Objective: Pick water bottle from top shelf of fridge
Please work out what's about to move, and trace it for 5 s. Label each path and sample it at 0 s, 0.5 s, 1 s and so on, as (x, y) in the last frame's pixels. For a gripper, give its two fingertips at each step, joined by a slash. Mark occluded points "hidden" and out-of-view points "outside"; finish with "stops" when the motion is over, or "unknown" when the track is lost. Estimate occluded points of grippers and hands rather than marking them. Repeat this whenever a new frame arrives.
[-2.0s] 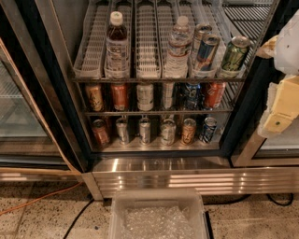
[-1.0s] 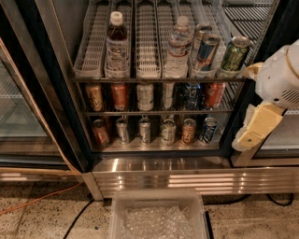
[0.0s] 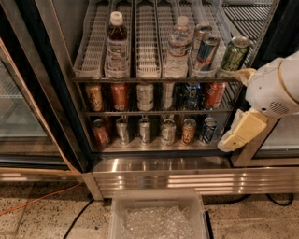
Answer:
robot gripper with yellow fingers: (221, 148)/(232, 75) (203, 130)/(232, 74) (192, 116)/(230, 72) (186, 114)/(227, 72) (168, 107)/(220, 64) (157, 100)/(211, 59) (153, 97)/(206, 58) (153, 94)/(201, 59) (154, 87)/(199, 56) (154, 82)/(203, 52) (154, 77)/(201, 53)

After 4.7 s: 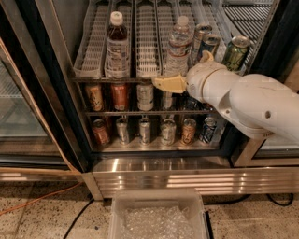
clear plastic water bottle: (178, 49) (178, 49) (178, 49) (178, 49) (178, 49) (178, 49) (178, 49) (178, 46) (177, 45) stops
robot gripper with yellow fingers: (153, 80)/(205, 52) (154, 75)/(199, 53) (155, 70)/(197, 53) (155, 65)/(197, 51) (156, 61)/(197, 50) (157, 58)/(197, 49) (157, 56)/(196, 47) (155, 50)/(193, 42) (158, 49)/(191, 42) (161, 47)/(189, 43) (162, 47)/(188, 43)

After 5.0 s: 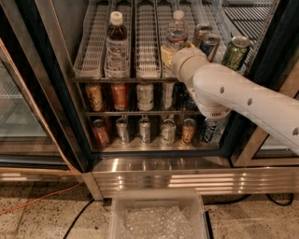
clear plastic water bottle: (176, 43) (173, 39) (171, 34) (169, 28) (172, 21) (188, 28) (199, 37) (193, 41) (188, 47) (179, 60) (163, 84)
robot gripper with yellow fingers: (162, 47)/(188, 43) (159, 42)/(185, 37) (156, 37)/(183, 31) (154, 30)/(182, 24) (156, 20)/(186, 14) (170, 31)/(202, 24) (182, 42)/(214, 30) (176, 49)/(207, 34) (170, 56)/(201, 40) (163, 71)/(192, 51) (147, 99)/(176, 71)

